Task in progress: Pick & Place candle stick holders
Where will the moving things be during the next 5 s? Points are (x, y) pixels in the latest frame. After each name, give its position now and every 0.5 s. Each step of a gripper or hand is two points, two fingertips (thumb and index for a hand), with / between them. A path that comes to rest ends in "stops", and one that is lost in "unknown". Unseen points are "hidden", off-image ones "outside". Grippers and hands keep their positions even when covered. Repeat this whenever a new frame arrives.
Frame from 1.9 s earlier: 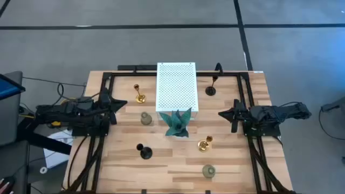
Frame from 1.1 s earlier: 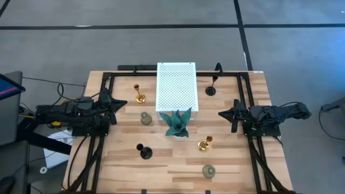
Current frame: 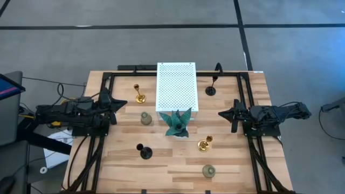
left gripper: (128, 102)/(128, 102) (128, 101)/(128, 102) (128, 101)/(128, 102) (128, 100)/(128, 101) (127, 99)/(127, 100) (127, 97)/(127, 98) (129, 95)/(129, 96) (132, 89)/(132, 91) (131, 91)/(132, 92) (130, 95)/(132, 97) (130, 93)/(136, 96)

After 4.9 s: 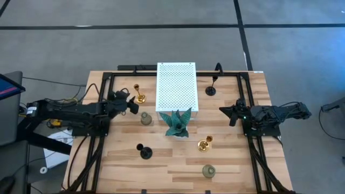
gold candlestick holder: (140, 95) (140, 95) (139, 95) (139, 94) (138, 89) (138, 83) (151, 73) (166, 62) (168, 61) (170, 64) (170, 65)
left gripper: (129, 93)/(135, 96) (133, 90)/(140, 93) (136, 88)/(143, 91) (139, 88)/(141, 89) (139, 82)/(141, 84) (138, 76)/(140, 78) (153, 66)/(155, 68) (170, 55)/(172, 57) (172, 55)/(173, 56) (173, 58)/(174, 59) (173, 58)/(175, 60)

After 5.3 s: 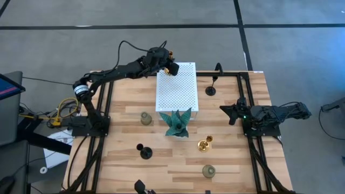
left gripper: (174, 58)/(175, 59) (169, 56)/(176, 62) (164, 64)/(168, 70) (153, 83)/(155, 86) (145, 94)/(145, 95) (146, 100)/(146, 101) stops
right gripper: (219, 106)/(219, 107) (219, 106)/(219, 107) (219, 106)/(219, 107) (219, 106)/(219, 107) (219, 106)/(219, 107) (220, 105)/(220, 106) (219, 100)/(219, 101) (213, 99)/(213, 100) (213, 93)/(212, 95) (217, 88)/(211, 95) (216, 83)/(209, 91)

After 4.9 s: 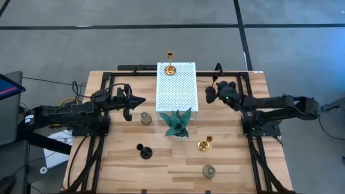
black candlestick holder: (212, 87) (212, 87) (212, 87) (211, 83) (211, 77) (205, 75) (188, 78) (175, 81) (170, 80) stops
right gripper: (216, 84)/(210, 92) (215, 81)/(208, 86) (213, 80)/(209, 83) (211, 77)/(209, 78) (211, 70)/(210, 72) (204, 68)/(203, 70) (186, 71)/(185, 73) (172, 75)/(171, 76) (166, 74)/(166, 76) stops

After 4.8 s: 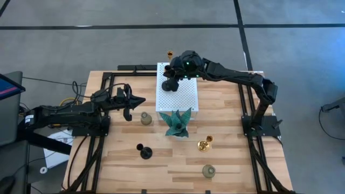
right gripper: (163, 73)/(163, 75) (165, 73)/(164, 75) (166, 73)/(165, 74) (165, 73)/(165, 75) (164, 73)/(164, 75) (168, 69)/(165, 77) (171, 68)/(168, 79) (179, 72)/(176, 81) (191, 80)/(190, 84) (208, 81)/(207, 83) (216, 89)/(216, 90)
hand on the left: outside outside outside outside outside (182, 4)/(178, 5) (198, 20)/(195, 23) (254, 52)/(250, 55) (300, 100)/(294, 103) outside outside

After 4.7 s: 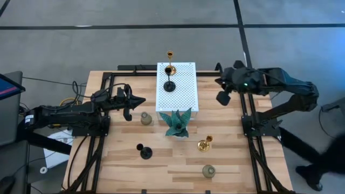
right gripper: (215, 80)/(215, 81) (217, 95)/(216, 97) (218, 111)/(218, 112) (217, 141)/(217, 142) (216, 149)/(215, 151) (210, 146)/(210, 148) (210, 145)/(209, 147) (210, 146)/(210, 148) (211, 147)/(210, 148) (211, 141)/(206, 149) (206, 140)/(204, 144)

